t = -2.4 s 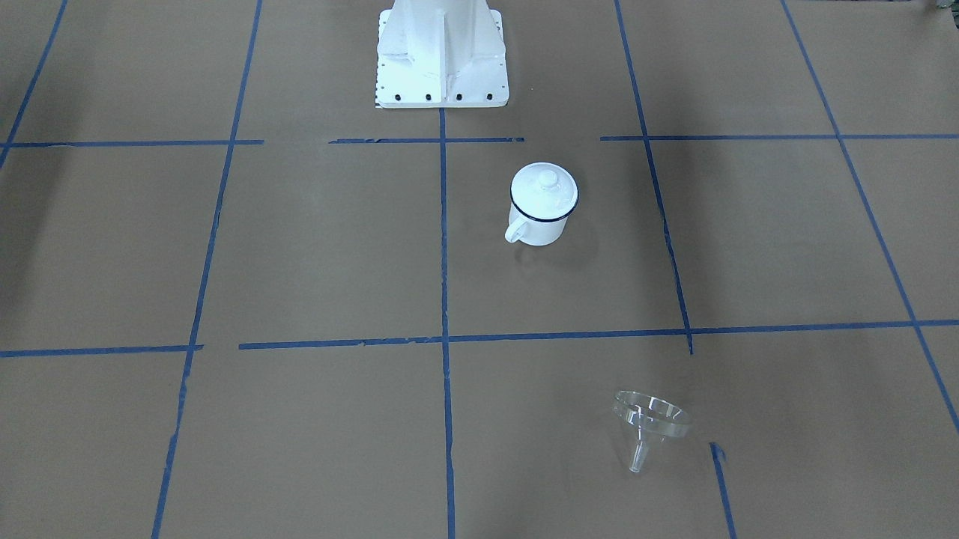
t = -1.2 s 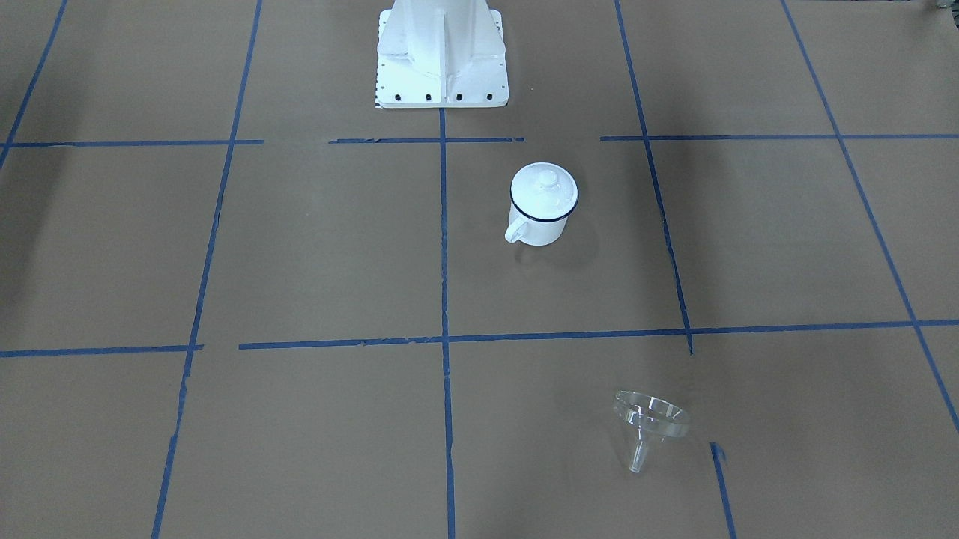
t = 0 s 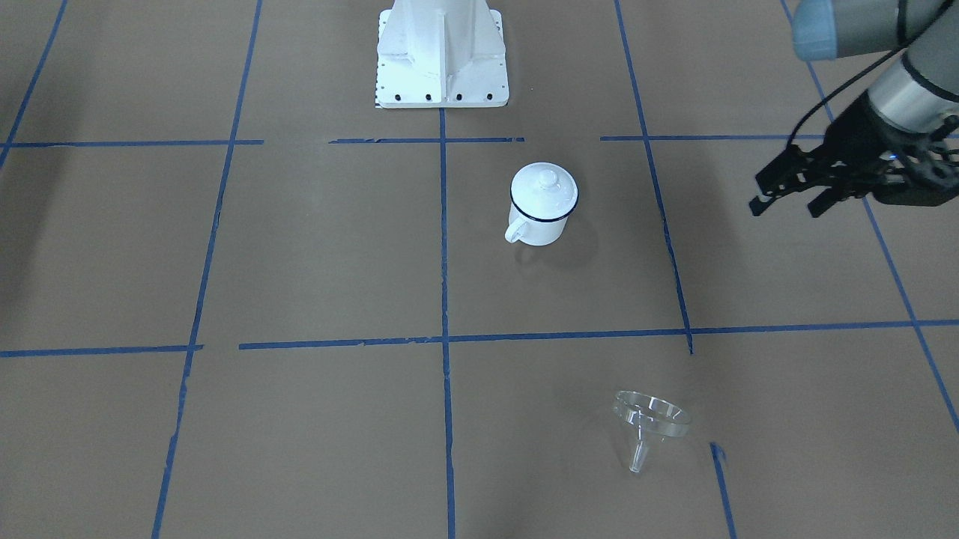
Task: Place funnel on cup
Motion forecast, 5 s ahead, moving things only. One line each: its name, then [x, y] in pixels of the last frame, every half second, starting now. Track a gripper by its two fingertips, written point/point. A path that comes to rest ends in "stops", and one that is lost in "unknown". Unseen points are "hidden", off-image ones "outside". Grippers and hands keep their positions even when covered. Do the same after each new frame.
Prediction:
white round lid: [544, 189] [544, 189] [544, 189] [544, 189] [544, 189] [544, 189] [569, 186] [616, 189] [692, 200] [768, 212] [747, 213]
robot's left gripper: [805, 214]/[751, 212] [646, 201]/[596, 201] [582, 181]/[535, 187] [574, 176]/[530, 185] [566, 174]/[528, 182] [555, 177]/[536, 181] [565, 165]/[546, 169] [645, 176]/[623, 181] [753, 187]/[732, 190] [798, 195]/[779, 197] [760, 203]/[744, 208]

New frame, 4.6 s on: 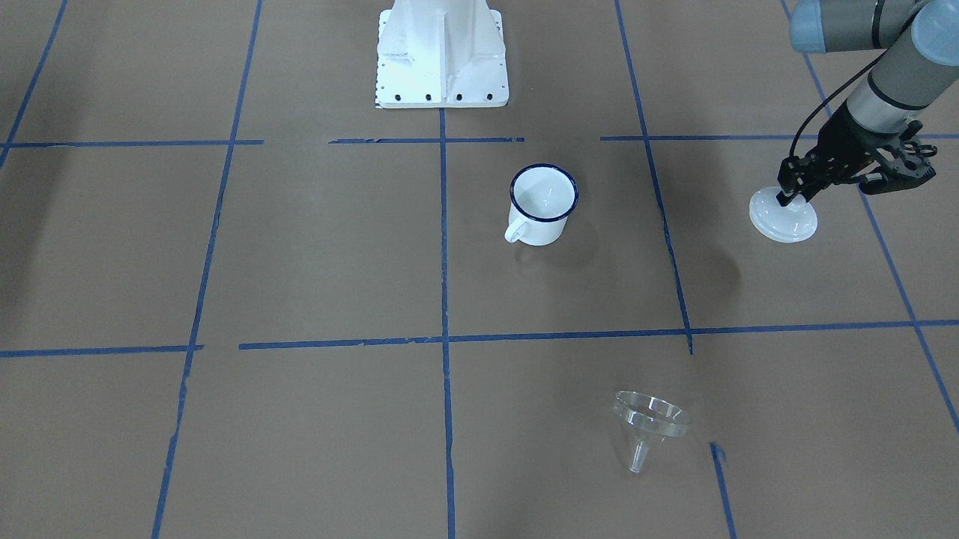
white round lid: [784, 214] [737, 213] [691, 211] [650, 210] [644, 211] stops
robot's left gripper: [797, 200]/[779, 203] [741, 201]/[726, 205] [674, 193]/[658, 199] [659, 196]/[644, 201] [666, 189]/[626, 203] [677, 224]/[639, 246] [685, 301]/[677, 332] [695, 363]/[709, 400] [668, 380]/[682, 419] [663, 389]/[677, 425] [660, 398]/[673, 430]

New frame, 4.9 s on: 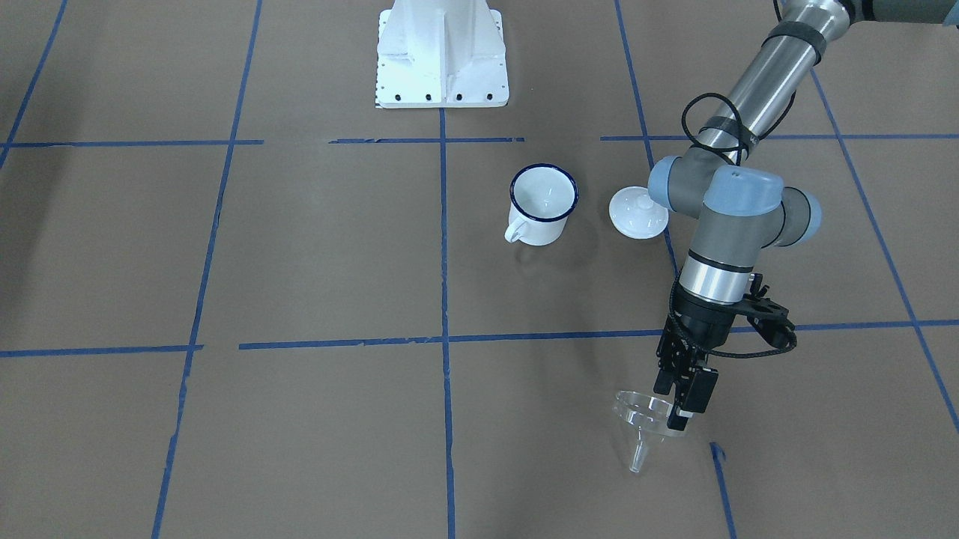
clear plastic funnel: [649, 424] [648, 423] [647, 422] [643, 410] [619, 326] [595, 241] [574, 176] [562, 172] [551, 168] [548, 173] [547, 179]
robot's left gripper: [661, 396]/[674, 428] [656, 408]/[667, 435] [656, 423]/[662, 438] [656, 434]/[657, 437] [625, 370]/[625, 373] [589, 249]/[589, 251] [564, 188]/[563, 190] [546, 168]/[545, 170] [536, 186]/[534, 188] [532, 195]/[531, 197] [533, 201]/[531, 203]

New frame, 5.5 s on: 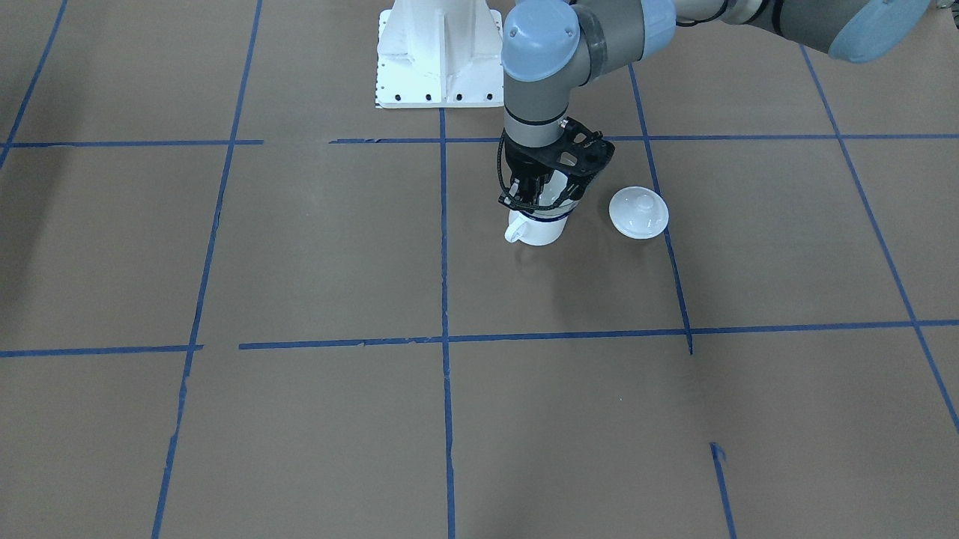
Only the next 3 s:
robot's left gripper: [530, 209]/[528, 211] [545, 189]/[518, 218] [625, 194]/[575, 217] [807, 225]/[745, 232] outside outside outside

